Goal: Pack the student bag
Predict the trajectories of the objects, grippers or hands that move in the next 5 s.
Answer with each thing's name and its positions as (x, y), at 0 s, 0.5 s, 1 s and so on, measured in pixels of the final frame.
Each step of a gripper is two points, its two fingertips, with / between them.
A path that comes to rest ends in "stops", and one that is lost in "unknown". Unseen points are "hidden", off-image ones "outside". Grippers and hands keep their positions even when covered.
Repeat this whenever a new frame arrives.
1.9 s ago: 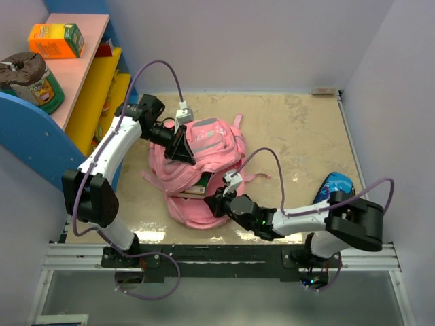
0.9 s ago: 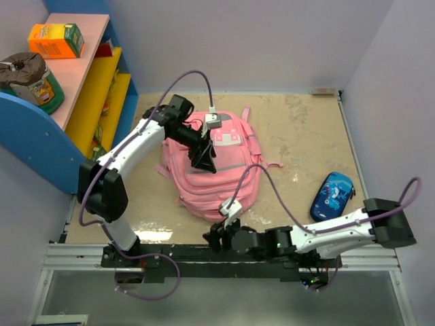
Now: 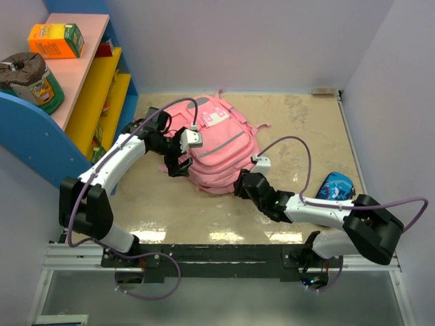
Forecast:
pink backpack: (213, 145) (212, 144) (211, 144) (210, 142) (209, 142) (208, 141) (207, 141) (207, 141) (207, 141) (206, 144) (201, 149)
robot's left gripper: (187, 154)/(189, 175) (193, 138)/(199, 161) (190, 146)/(196, 160) (192, 153)/(194, 173) (193, 154)/(194, 173) (201, 162)/(201, 162) (201, 162)/(201, 162) (201, 163)/(201, 163) (201, 164)/(201, 164) (199, 167)/(199, 168) (195, 175)/(195, 175)
robot's right gripper: (235, 183)/(243, 184) (236, 178)/(256, 180) (225, 186)/(239, 186) (205, 201)/(219, 199) (200, 198)/(212, 197) (203, 197)/(217, 197) (206, 185)/(219, 186) (207, 179)/(218, 180) (211, 180)/(212, 180) (218, 187)/(219, 187) (232, 188)/(233, 188)

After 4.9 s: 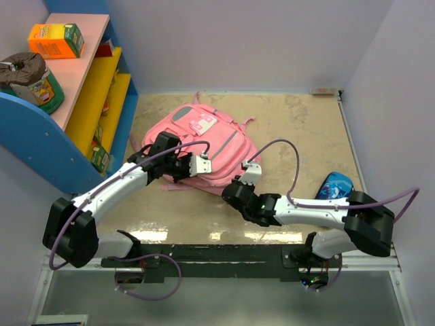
pink backpack: (202, 149) (198, 153) (200, 155) (197, 155) (197, 156) (198, 156) (192, 163) (189, 168) (191, 170) (192, 172) (188, 170)
robot's left gripper: (195, 174)/(195, 174) (191, 178)/(191, 178) (197, 163)/(198, 185) (223, 188)/(220, 206) (226, 188)/(225, 198) (222, 193)/(222, 193) (196, 205)/(196, 205) (188, 206)/(188, 206) (186, 210)/(186, 210) (179, 209)/(179, 209) (175, 209)/(175, 209)
robot's right gripper: (231, 189)/(231, 189) (238, 188)/(239, 188) (236, 196)/(237, 196) (234, 198)/(235, 198) (233, 199)/(234, 199) (232, 200)/(233, 200) (230, 203)/(230, 203) (235, 195)/(236, 195) (249, 195)/(250, 195) (251, 187)/(252, 187) (247, 175)/(247, 175)

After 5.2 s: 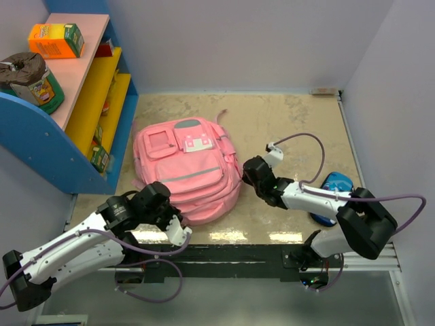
pink backpack: (187, 170) (179, 168) (168, 170) (167, 174) (172, 174) (192, 175) (202, 175) (202, 175) (200, 174) (195, 170) (189, 173)
robot's left gripper: (175, 210)/(175, 210) (173, 210)/(173, 210) (167, 215)/(167, 215) (162, 219)/(162, 219) (164, 216)/(164, 216) (169, 208)/(166, 213) (194, 177)/(187, 204) (198, 182)/(192, 201) (200, 187)/(196, 199) (182, 180)/(182, 180) (179, 184)/(179, 185)
robot's right gripper: (247, 169)/(248, 170) (238, 162)/(239, 162) (225, 148)/(228, 149) (205, 130)/(219, 133) (198, 141)/(199, 141) (236, 150)/(236, 150) (236, 153)/(250, 152) (239, 162)/(251, 151) (245, 163)/(256, 152) (242, 163)/(252, 153) (231, 173)/(237, 162)

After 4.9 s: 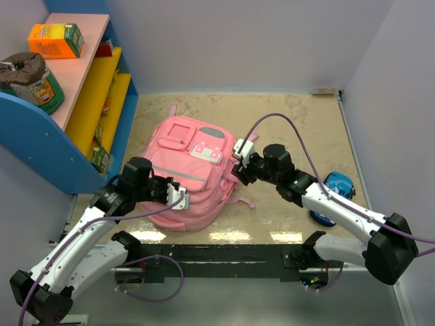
pink backpack: (189, 173) (190, 174) (189, 176) (187, 176) (189, 175) (190, 174) (194, 172) (197, 172) stops
robot's left gripper: (179, 185)/(179, 185) (179, 183)/(179, 184) (178, 185)/(178, 185) (177, 185)/(177, 186) (178, 185)/(178, 185) (182, 181)/(182, 182) (194, 178)/(194, 178) (200, 169)/(200, 169) (199, 163)/(199, 163) (198, 165)/(199, 165) (198, 168)/(199, 168)
robot's right gripper: (232, 172)/(238, 161) (224, 184)/(229, 173) (217, 182)/(220, 175) (219, 176)/(219, 176) (217, 182)/(217, 182) (204, 204)/(204, 204) (184, 202)/(184, 202) (170, 202)/(174, 198) (264, 136)/(288, 146) (316, 174)/(335, 188) (326, 182)/(345, 195)

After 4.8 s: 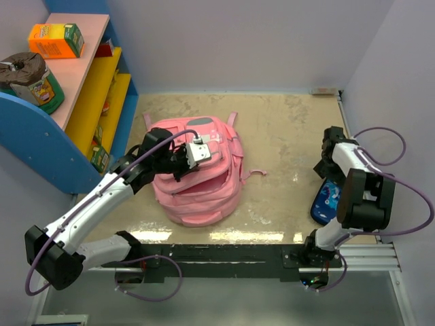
pink backpack: (198, 170) (197, 172) (197, 174) (199, 170) (200, 167) (201, 163) (199, 159) (205, 166) (212, 172) (211, 166) (208, 162)
blue pencil case: (331, 198) (324, 195) (286, 175) (272, 161) (258, 147) (235, 147) hidden (220, 170) (220, 172) (221, 168) hidden
robot's left gripper: (199, 167)/(199, 167) (197, 171)/(197, 172) (195, 171)/(195, 172) (196, 165)/(197, 165) (203, 153)/(203, 153) (205, 141)/(205, 142) (206, 142)/(206, 142) (205, 143)/(205, 143) (213, 158)/(213, 158) (219, 152)/(219, 152) (210, 146)/(217, 162)
robot's right gripper: (325, 179)/(344, 192) (327, 187)/(345, 196) (291, 162)/(293, 163) (264, 142)/(268, 143) (268, 136)/(268, 139) (243, 136)/(244, 139) (209, 143)/(211, 145) (204, 153)/(219, 158) (234, 147)/(245, 148) (234, 179)/(236, 178) (223, 191)/(234, 187)

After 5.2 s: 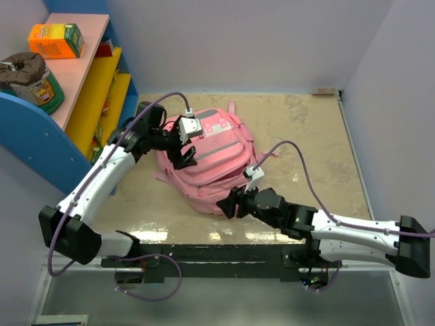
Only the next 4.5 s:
robot's left gripper: (192, 143)/(198, 163) (186, 164)/(187, 180) (186, 162)/(187, 178) (190, 165)/(191, 183) (197, 174)/(196, 189) (196, 177)/(196, 188) (196, 178)/(195, 189) (190, 170)/(190, 187) (188, 177)/(188, 192) (197, 184)/(196, 191)
robot's right gripper: (217, 202)/(228, 197) (196, 199)/(208, 193) (194, 196)/(201, 193) (206, 192)/(206, 192) (206, 194)/(206, 194) (197, 196)/(209, 192) (198, 201)/(207, 197) (204, 197)/(205, 197) (208, 197)/(209, 197) (212, 197)/(212, 197)

